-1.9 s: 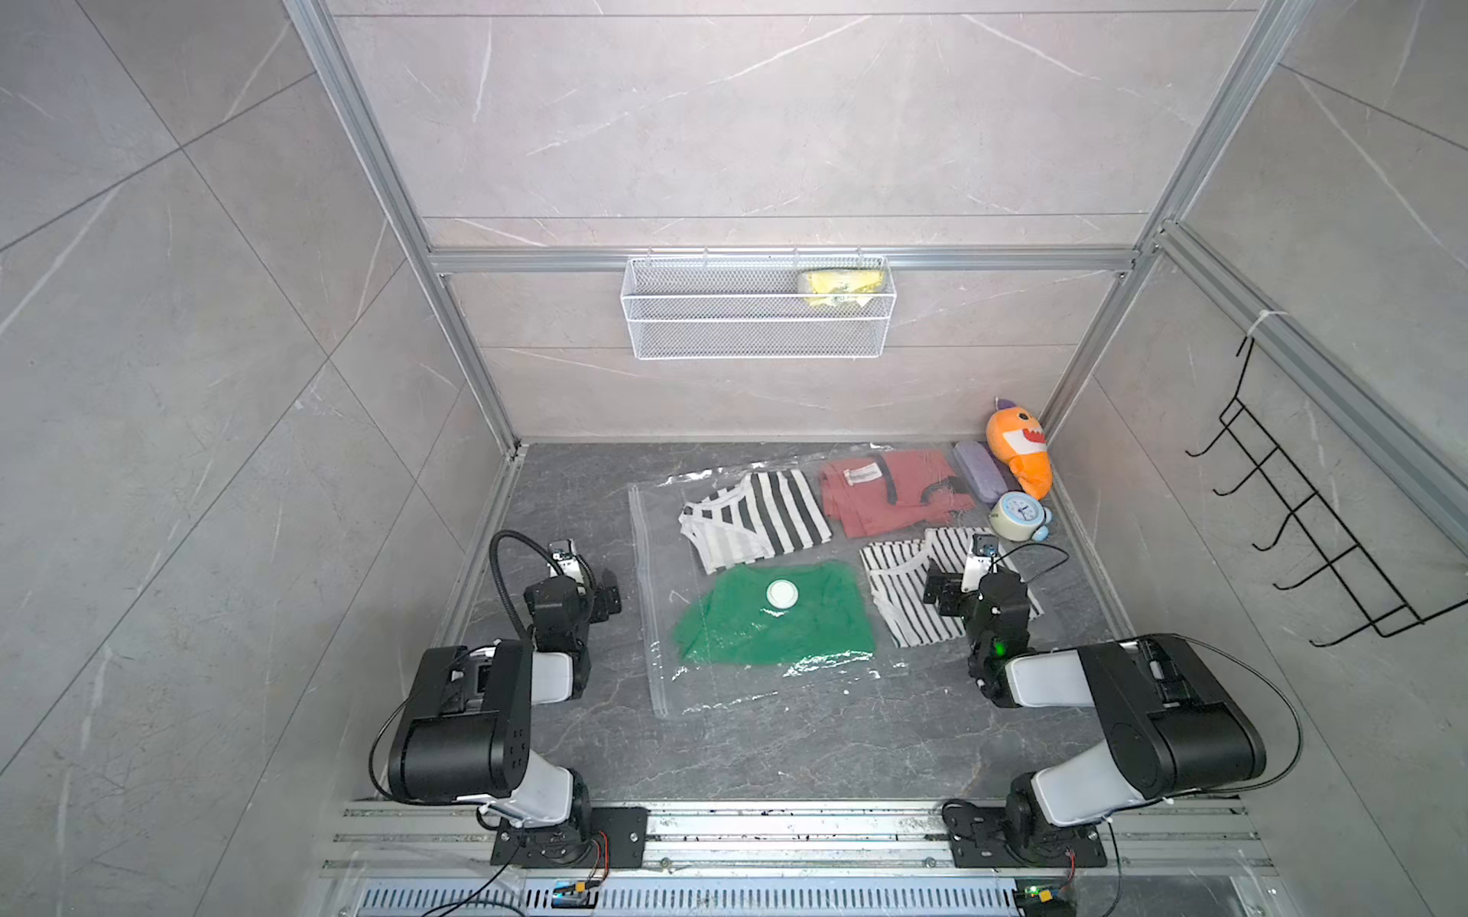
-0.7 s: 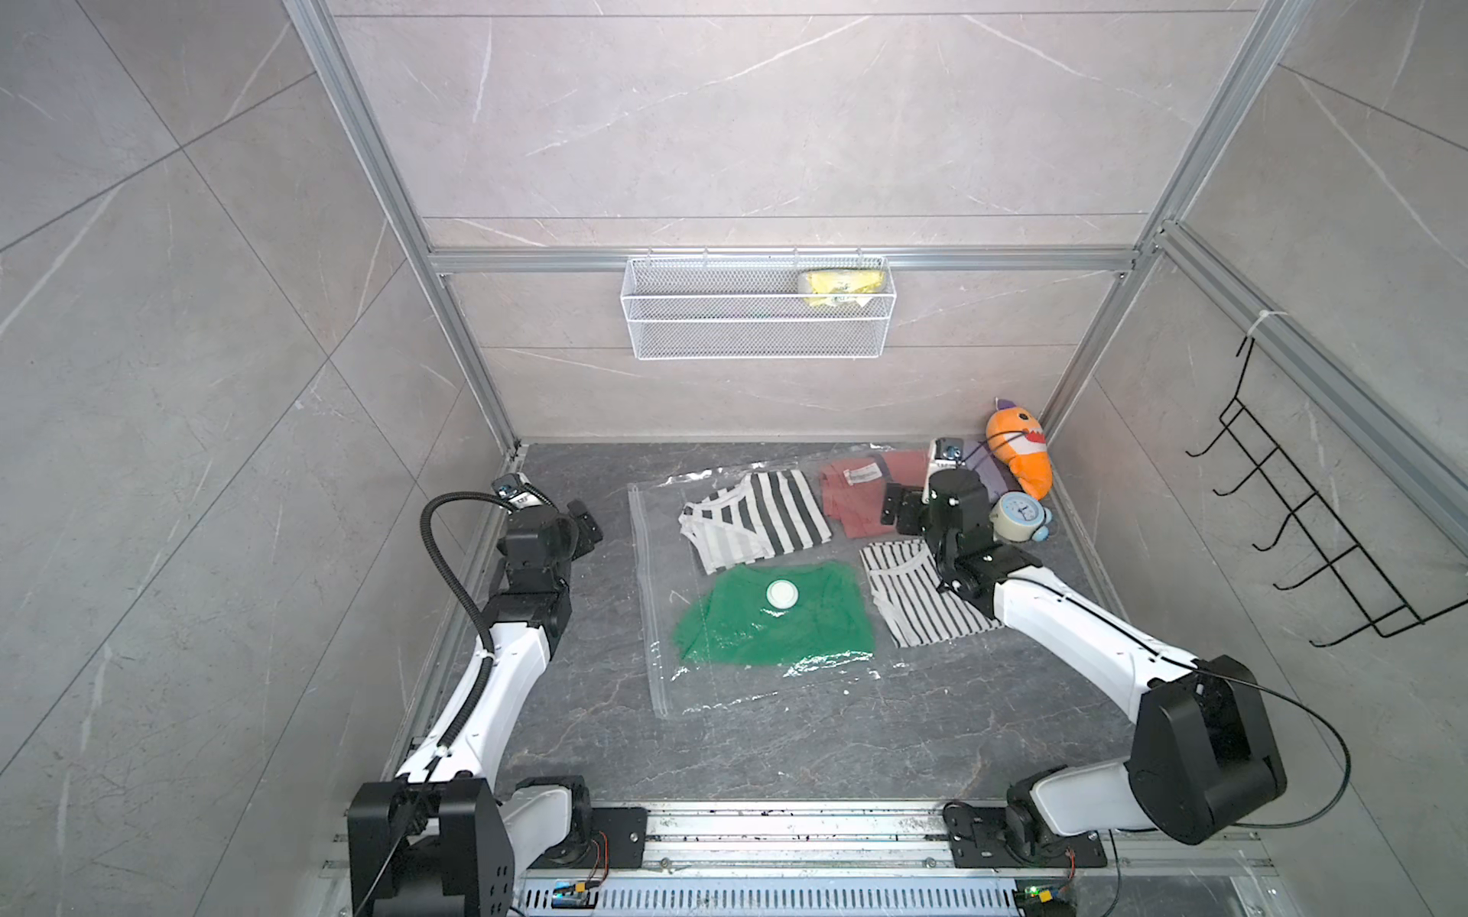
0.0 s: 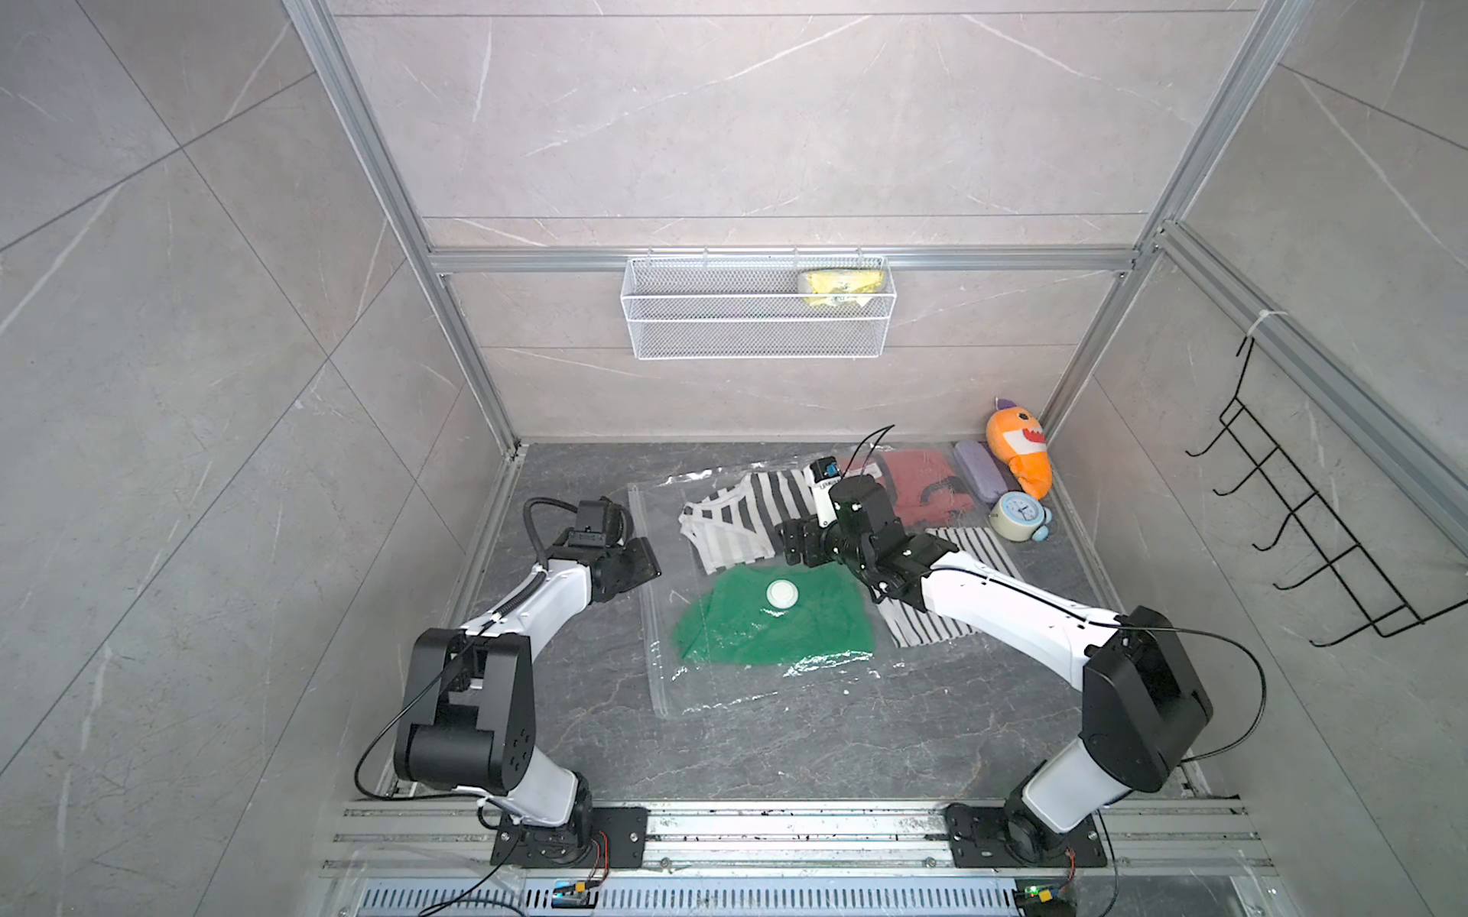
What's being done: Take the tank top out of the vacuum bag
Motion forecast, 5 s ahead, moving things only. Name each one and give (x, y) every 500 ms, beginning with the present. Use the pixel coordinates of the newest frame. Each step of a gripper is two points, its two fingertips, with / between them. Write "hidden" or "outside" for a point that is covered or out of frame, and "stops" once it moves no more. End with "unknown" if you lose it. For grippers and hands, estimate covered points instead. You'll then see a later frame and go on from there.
robot's left gripper: (623, 578)/(655, 562) (647, 581)/(659, 575) (667, 559)/(668, 559) (684, 552)/(685, 552) (686, 544)/(687, 544) (659, 543)/(684, 531) (619, 549)/(641, 533) (653, 567)/(674, 552) (672, 561)/(693, 547) (692, 560)/(714, 546) (704, 549)/(724, 537)
robot's right gripper: (777, 530)/(823, 516) (778, 541)/(823, 527) (739, 564)/(774, 554) (677, 595)/(712, 586) (674, 578)/(702, 574) (690, 572)/(691, 571) (685, 567)/(687, 566) (687, 561)/(688, 561) stops

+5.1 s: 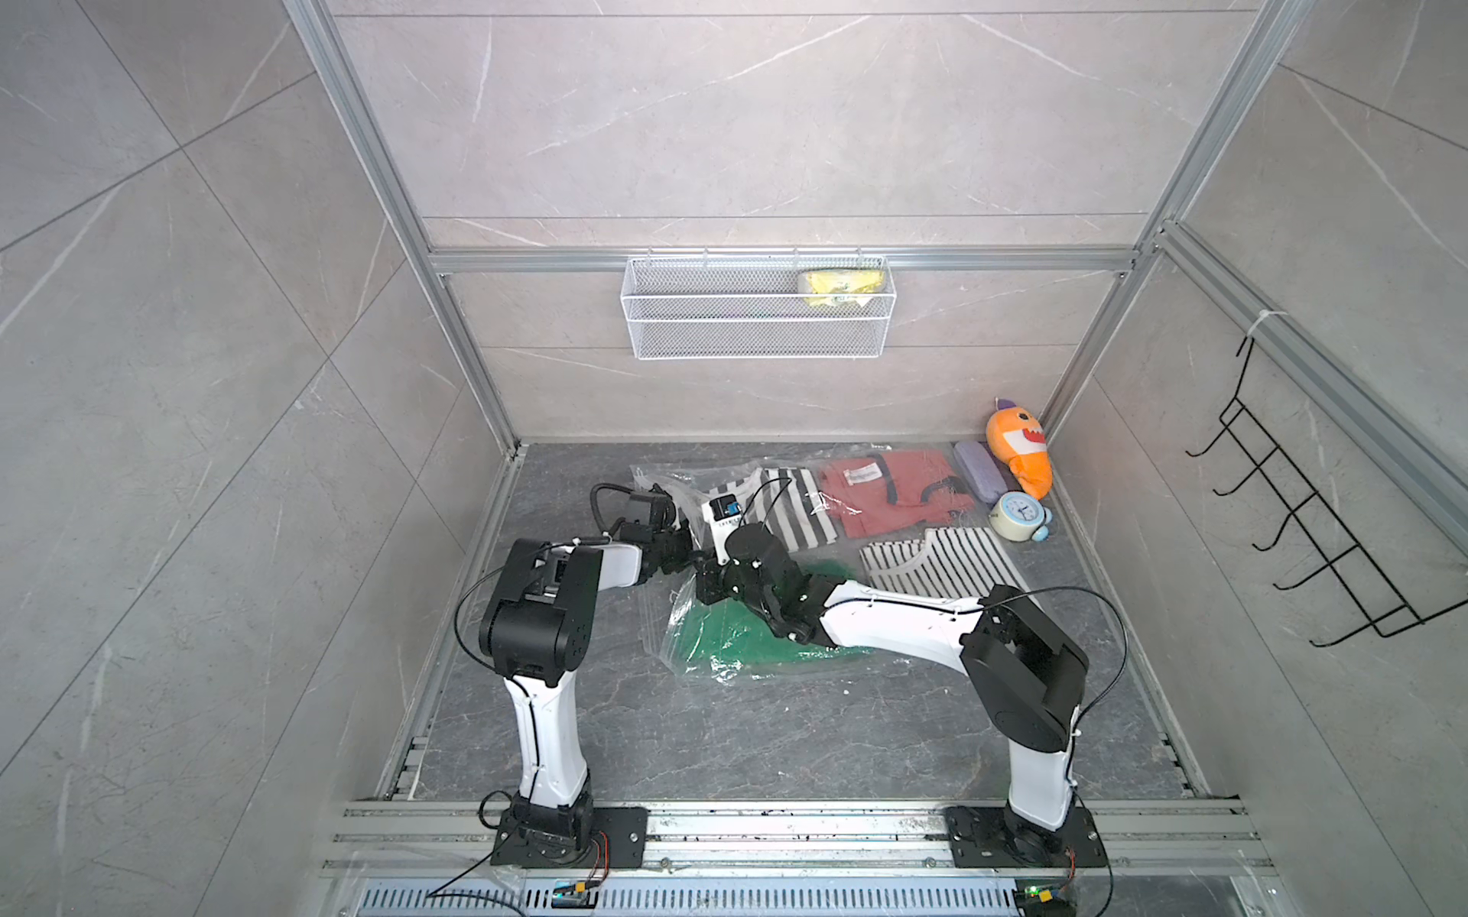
wide-striped black and white tank top: (764, 518) (764, 518) (748, 523) (711, 533) (665, 551) (630, 566) (592, 578) (585, 580) (585, 580) (583, 581) (573, 587)
robot's left gripper: (706, 549)/(724, 537) (716, 548)/(718, 547) (695, 543)/(697, 542) (655, 549)/(657, 547) (604, 567)/(607, 565) (553, 576)/(556, 574) (509, 591)/(514, 587) (558, 543)/(589, 527) (580, 581)/(606, 566) (565, 587)/(588, 571) (552, 587)/(572, 570)
robot's right gripper: (690, 555)/(692, 555) (695, 556)/(697, 555) (698, 559)/(700, 558) (704, 566)/(706, 565) (699, 566)/(701, 565) (705, 568)/(707, 567) (712, 567)/(713, 566) (716, 566)/(718, 565) (725, 564)/(727, 563) (746, 548)/(747, 547) (767, 536)/(769, 535)

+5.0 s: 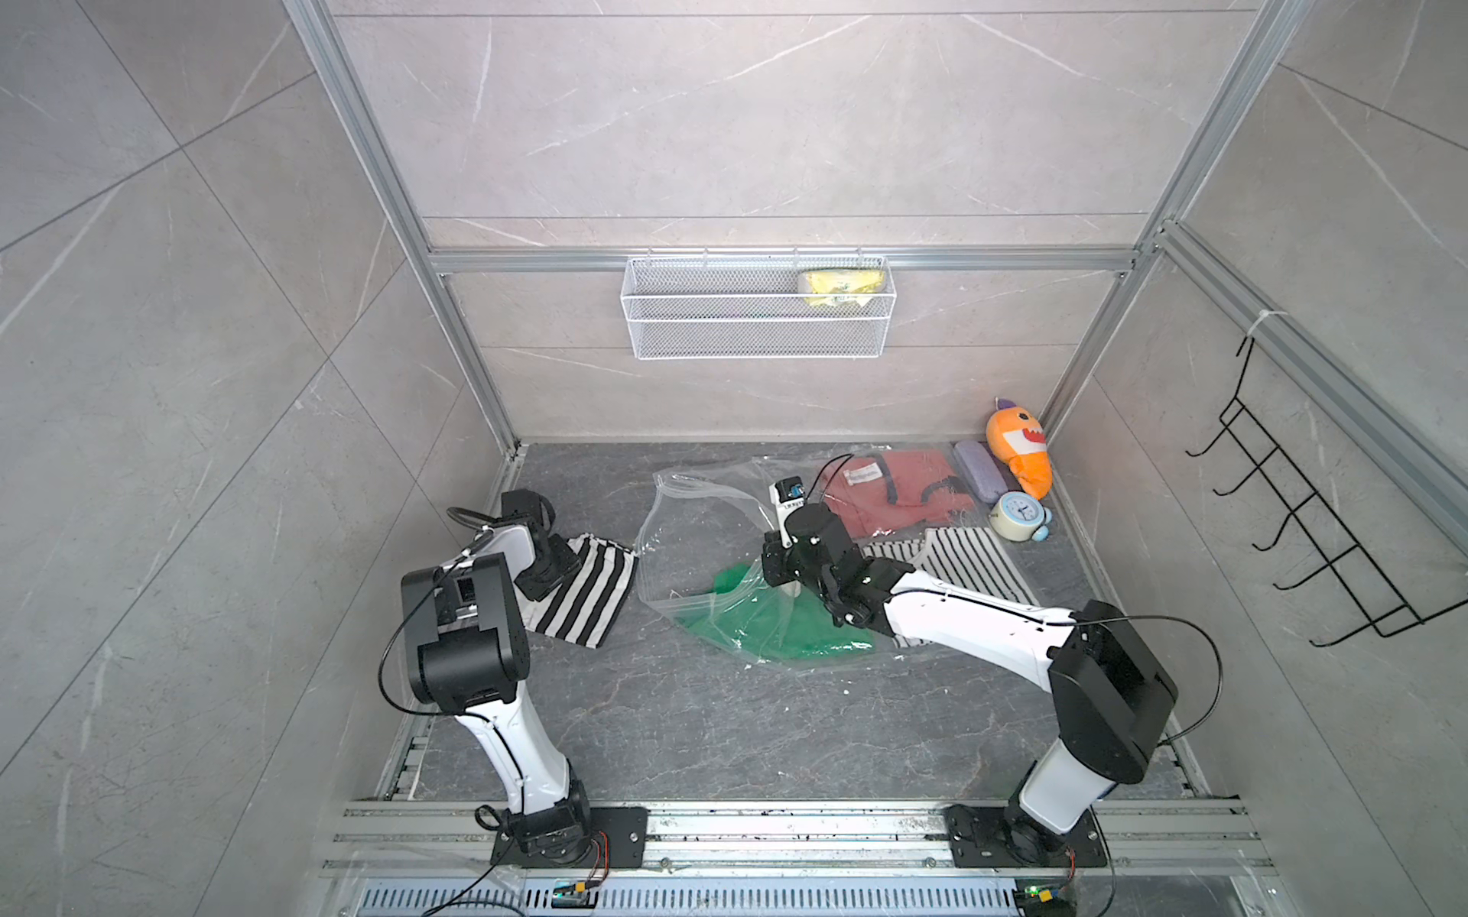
wide-striped black and white tank top: (573, 587) (571, 571) (573, 569) (575, 567) (582, 548) (585, 538) (585, 536) (584, 532) (580, 513) (580, 497) (580, 488)
robot's left gripper: (552, 587)/(572, 570) (559, 565)/(576, 549) (568, 556)/(587, 541) (609, 558)/(626, 547) (620, 529)/(634, 519) (600, 520)/(624, 508) (565, 554)/(596, 543) (568, 553)/(600, 544) (569, 529)/(600, 520) (576, 512)/(606, 502) (579, 504)/(607, 493)

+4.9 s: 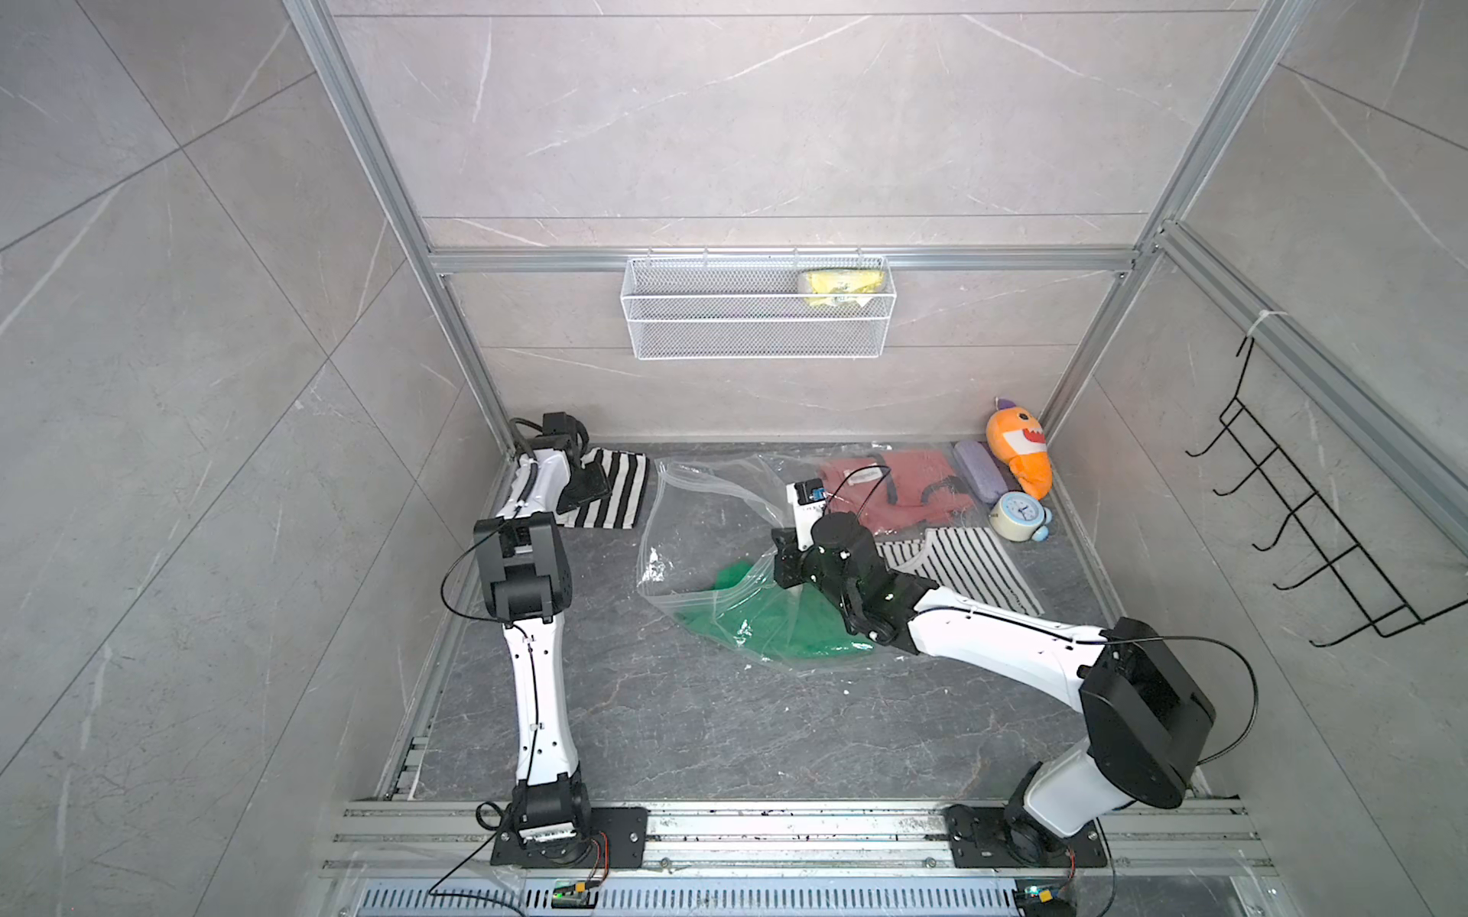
green tank top: (782, 612) (782, 612) (780, 612) (775, 630) (777, 630) (779, 630) (785, 629) (774, 628) (734, 625) (690, 618) (667, 614)
robot's left gripper: (579, 505)/(607, 494) (578, 503)/(607, 491) (562, 494)/(598, 477) (614, 575)/(648, 556) (670, 638)/(700, 620) (707, 638)/(733, 625) (742, 630)/(744, 629) (711, 628)/(714, 627) (658, 619)/(660, 618) (618, 615)/(621, 614) (603, 609)/(605, 608)
robot's right gripper: (773, 532)/(775, 531) (772, 533)/(774, 532) (750, 544)/(751, 543) (709, 592)/(710, 590) (707, 593)/(708, 591) (711, 595)/(713, 594) (722, 588)/(724, 586) (739, 578)/(741, 577) (752, 577)/(754, 576) stops

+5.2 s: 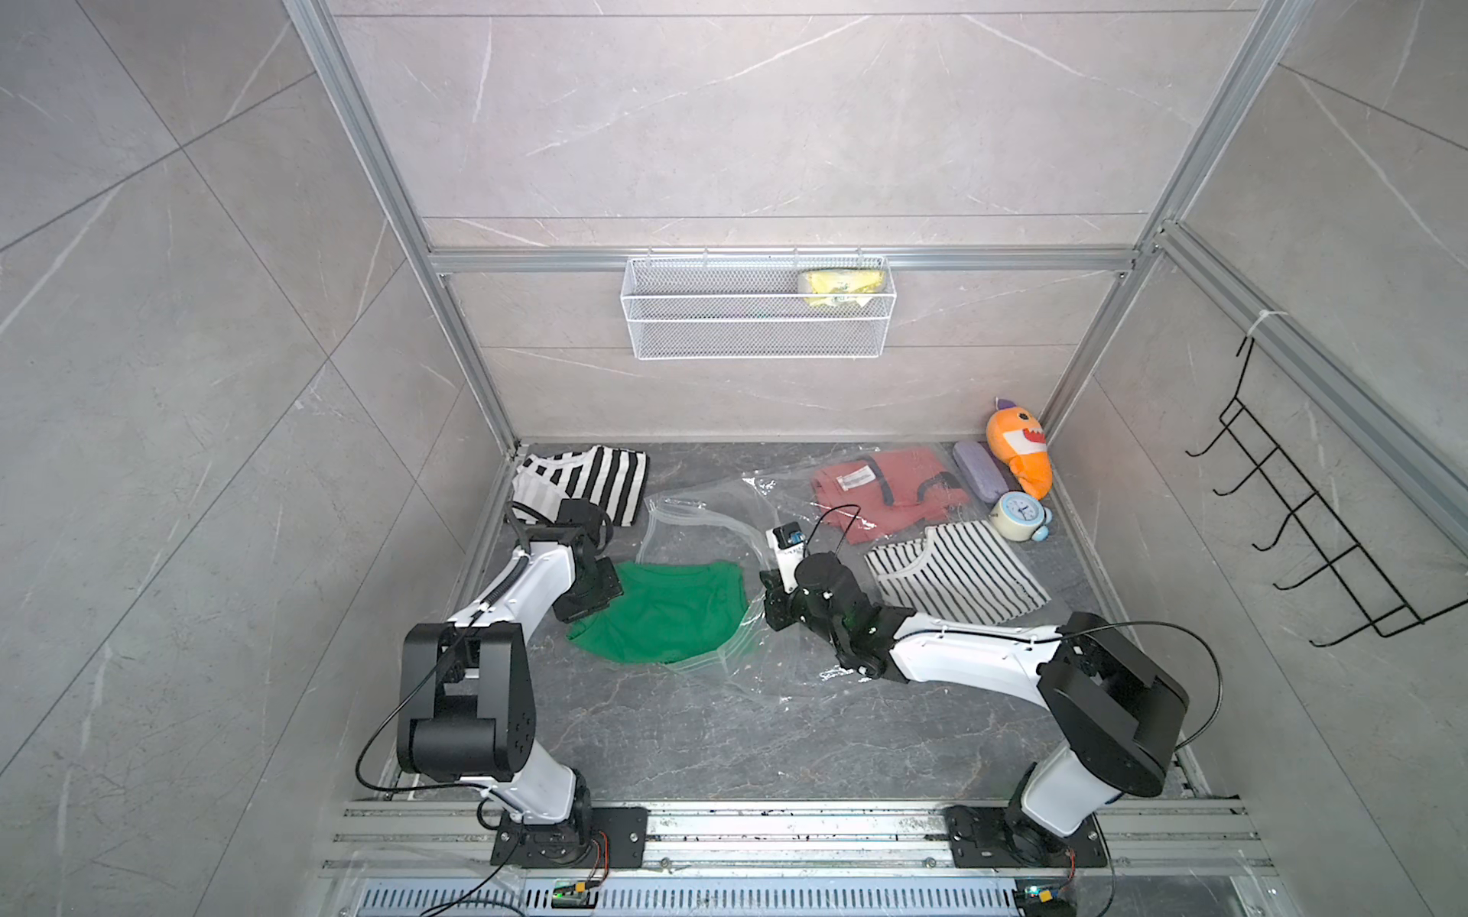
green tank top: (661, 612) (633, 608) (612, 610) (600, 610) (594, 610) (594, 610) (594, 610) (593, 609) (585, 606) (573, 610) (566, 610)
robot's left gripper: (593, 607)/(595, 606) (563, 597)/(566, 596) (542, 603)/(545, 602) (526, 601)/(529, 600) (504, 600)/(525, 590) (561, 559)/(587, 543) (616, 599)/(638, 587) (607, 600)/(626, 588) (587, 596)/(605, 581) stops
robot's right gripper: (762, 574)/(764, 573) (764, 574)/(766, 573) (768, 573)/(770, 572) (770, 571)/(772, 570) (771, 571)/(773, 570) (771, 571)/(773, 570) (766, 563)/(768, 562) (763, 549)/(765, 548) (767, 545)/(769, 544) (776, 526)/(778, 525) (791, 496)/(793, 495)

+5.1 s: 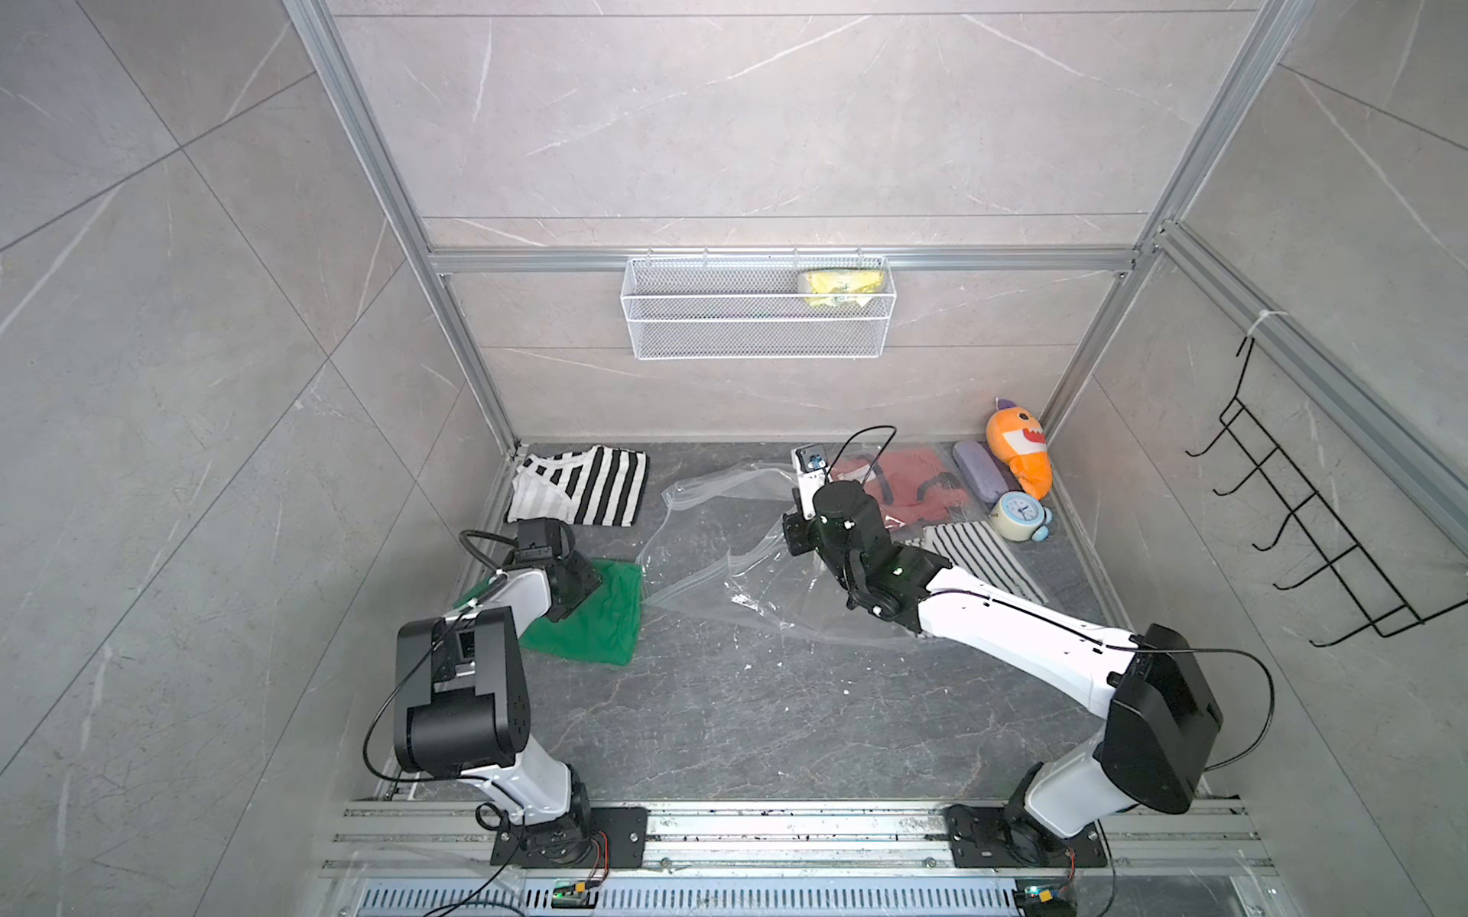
green tank top: (564, 610) (560, 610) (569, 608) (576, 597) (580, 585) (580, 584) (580, 579) stops
robot's left gripper: (575, 596)/(592, 579) (573, 588)/(591, 569) (580, 594)/(599, 576) (602, 586)/(621, 570) (601, 576)/(621, 560) (559, 594)/(595, 567) (561, 591)/(596, 568) (562, 588)/(594, 567) (604, 564)/(633, 550) stops
robot's right gripper: (795, 491)/(798, 490) (817, 481)/(819, 481) stops

